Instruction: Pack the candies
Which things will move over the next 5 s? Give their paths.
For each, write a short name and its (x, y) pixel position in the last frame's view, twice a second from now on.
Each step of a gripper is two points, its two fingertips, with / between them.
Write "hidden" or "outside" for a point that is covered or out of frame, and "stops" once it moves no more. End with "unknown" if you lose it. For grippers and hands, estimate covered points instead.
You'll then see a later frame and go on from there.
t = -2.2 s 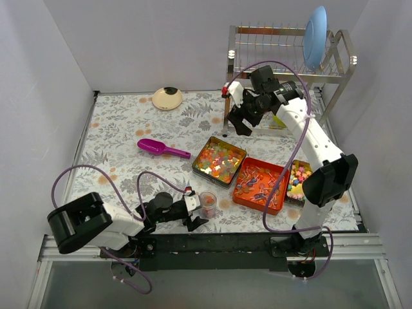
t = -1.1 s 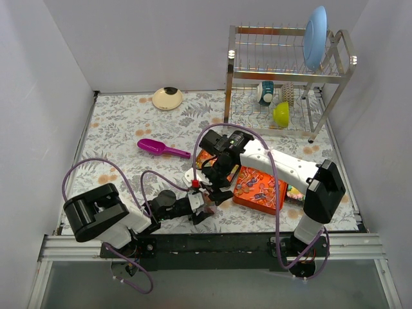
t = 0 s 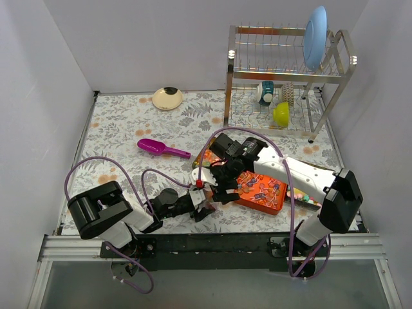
clear candy jar: (210, 199) (211, 198) (210, 197) (210, 194) (211, 193) (211, 193) (211, 193) (211, 192) stops
robot's left gripper: (209, 193)/(215, 208) (209, 193)/(215, 208) (209, 192)/(215, 206) (209, 190)/(216, 205) (207, 187)/(214, 201) (208, 187)/(215, 201) (209, 188)/(216, 202) (209, 188)/(216, 202) (207, 185)/(214, 198) stops
robot's right gripper: (222, 203)/(214, 184) (214, 193)/(207, 175) (215, 201)/(206, 185) (224, 200)/(216, 183) (229, 188)/(223, 171) (213, 196)/(203, 182) (216, 196)/(206, 182) (223, 196)/(215, 182) (231, 190)/(226, 176) (211, 189)/(205, 176) (214, 191)/(207, 177)

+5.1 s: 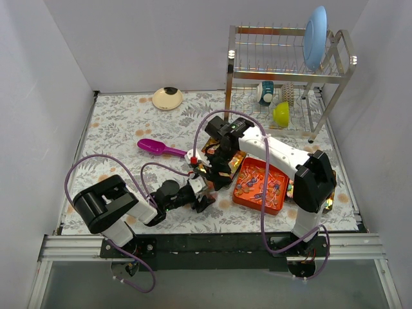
robot's right gripper: (216, 191)/(209, 177) (230, 200)/(224, 187) (215, 184)/(209, 171) (212, 189)/(206, 175) (220, 191)/(214, 177) (229, 193)/(223, 180) (212, 188)/(206, 175) (216, 190)/(210, 177) (232, 198)/(226, 185) (213, 182)/(207, 169) (212, 188)/(206, 175)

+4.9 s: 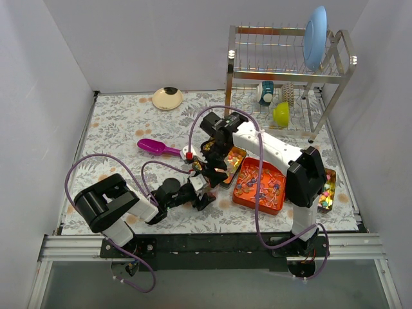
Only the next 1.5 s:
robot's right gripper: (212, 188)/(205, 175) (218, 189)/(212, 176) (226, 192)/(220, 179) (227, 171)/(226, 156)

